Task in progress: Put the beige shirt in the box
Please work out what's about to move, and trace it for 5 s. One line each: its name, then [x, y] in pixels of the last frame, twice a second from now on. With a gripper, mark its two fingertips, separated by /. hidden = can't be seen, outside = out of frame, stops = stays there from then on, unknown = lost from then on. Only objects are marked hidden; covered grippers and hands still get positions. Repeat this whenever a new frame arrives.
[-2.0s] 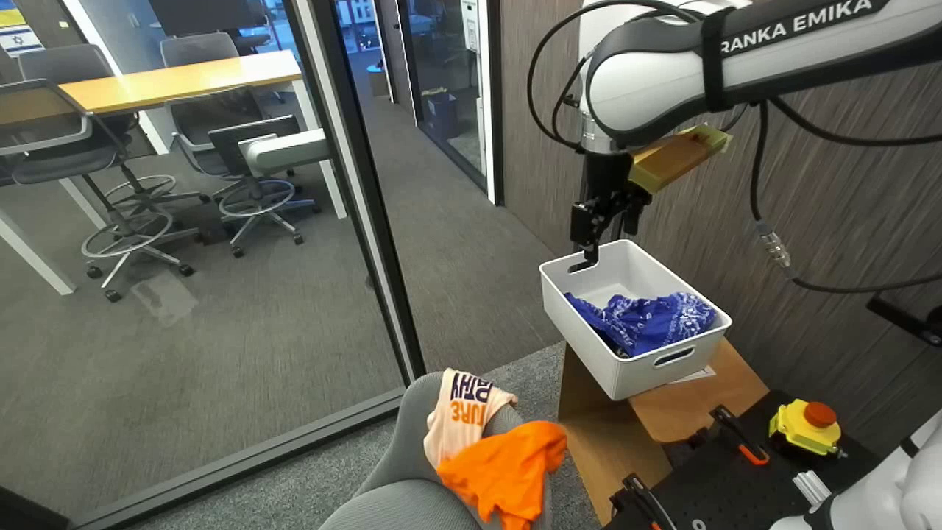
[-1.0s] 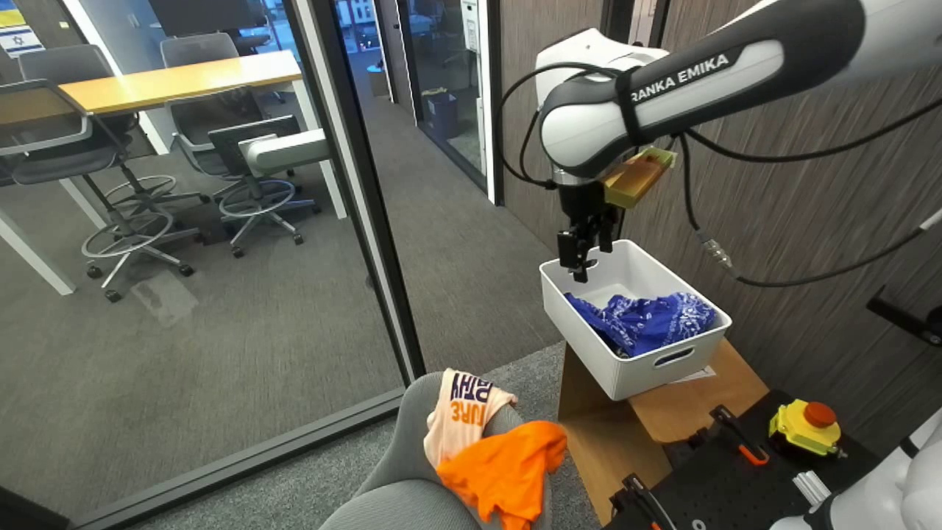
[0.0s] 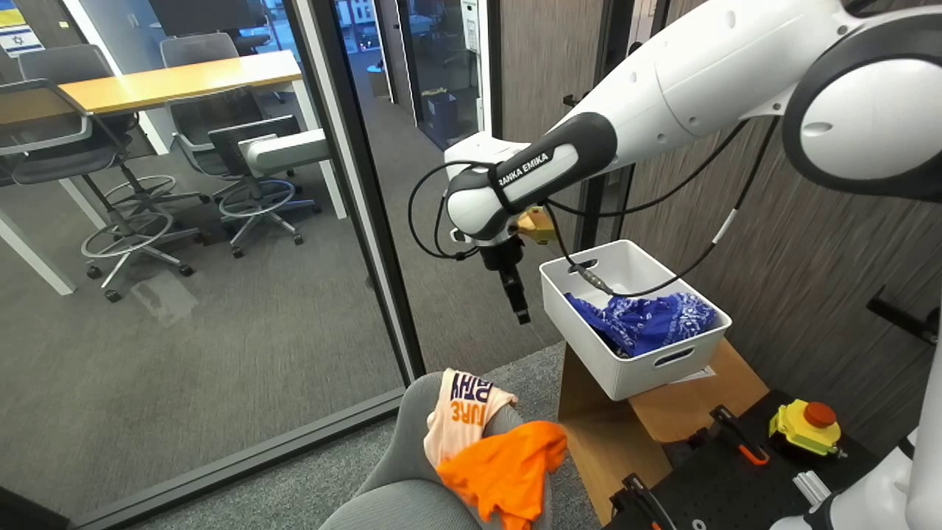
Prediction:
gripper: [520, 298]/[527, 320] [489, 324]/[509, 342] [456, 350]/[478, 367] [440, 380]/[462, 399] [442, 404]/[464, 422] [431, 417]/[459, 434] [444, 406]/[475, 418] [446, 406]/[477, 417] [446, 406]/[478, 417] [450, 408]/[475, 417] [460, 412]/[468, 415]

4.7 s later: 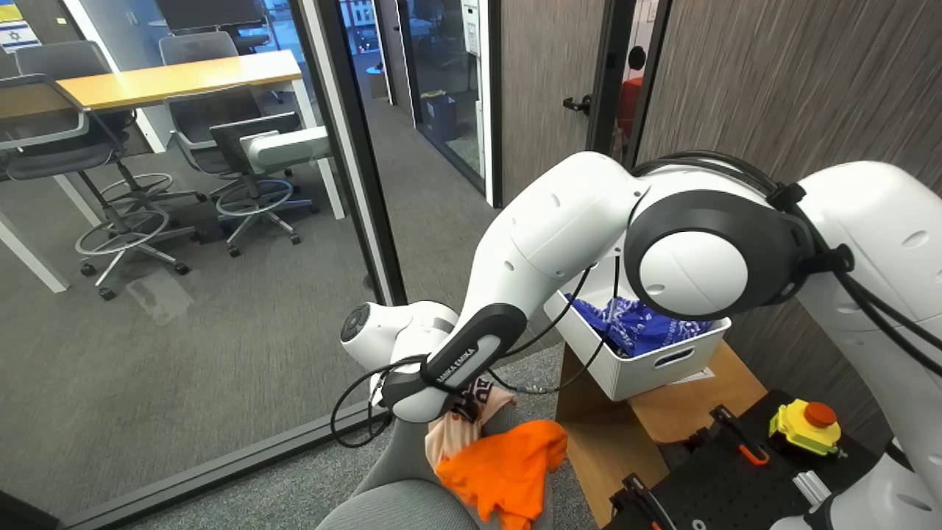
beige printed shirt: [465, 415] [465, 415] [465, 416] [475, 399] [505, 346] [535, 293] [569, 242] [603, 247] [609, 263] [609, 271] [609, 273]
gripper: [453, 409]/[473, 416] [462, 413]/[466, 415] [462, 412]/[467, 414] [468, 406]/[473, 407] [481, 378]/[485, 379] [528, 276]/[532, 278] [574, 202]/[577, 205] [608, 205]/[609, 208] [618, 227]/[617, 230] [624, 241]/[622, 245] [624, 247]/[622, 250]

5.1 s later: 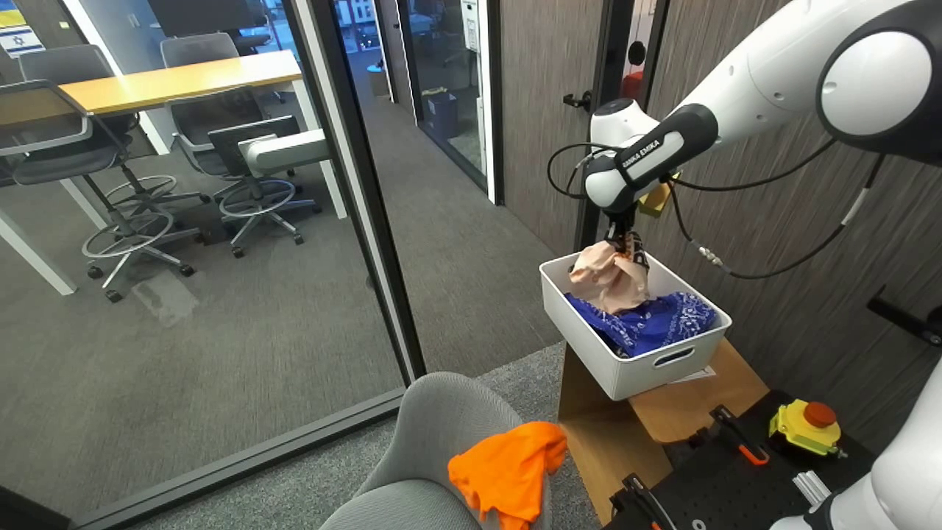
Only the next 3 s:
beige printed shirt: [609, 274] [613, 283] [616, 293] [618, 300] stops
gripper: [624, 247]/[622, 250] [626, 241]/[616, 257] [630, 239]/[614, 261] [615, 247]/[594, 268] [602, 244]/[574, 268] [629, 244]/[590, 277] [658, 253]/[621, 288]

